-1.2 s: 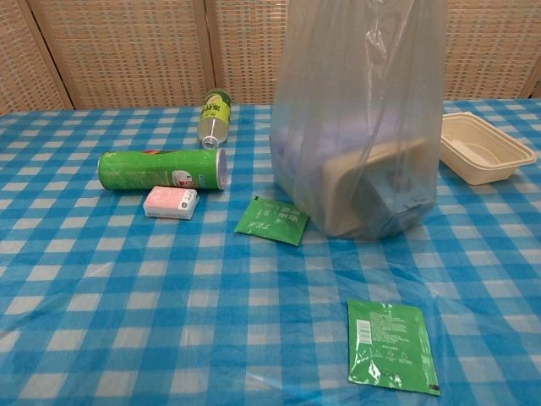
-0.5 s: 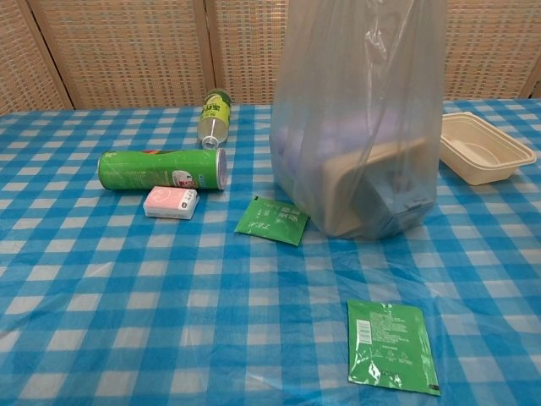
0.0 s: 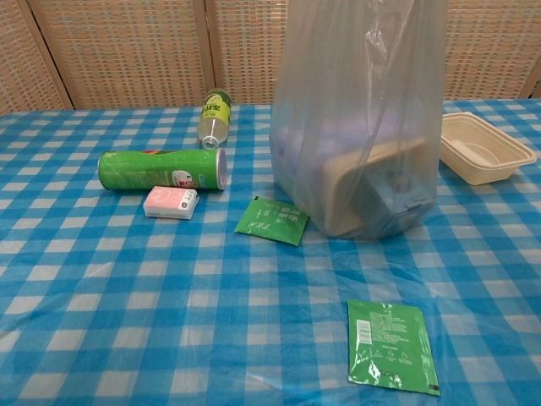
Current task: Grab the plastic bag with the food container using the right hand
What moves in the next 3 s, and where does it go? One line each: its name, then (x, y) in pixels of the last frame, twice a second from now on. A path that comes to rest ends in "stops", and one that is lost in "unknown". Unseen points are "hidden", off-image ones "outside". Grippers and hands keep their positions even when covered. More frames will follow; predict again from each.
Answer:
translucent plastic bag with food container: (358, 118) (357, 118) (349, 119) (337, 117) (337, 120) (323, 117) (296, 121)
green tea packet: (272, 220) (272, 220) (272, 220) (272, 220) (271, 221) (263, 224) (228, 241)

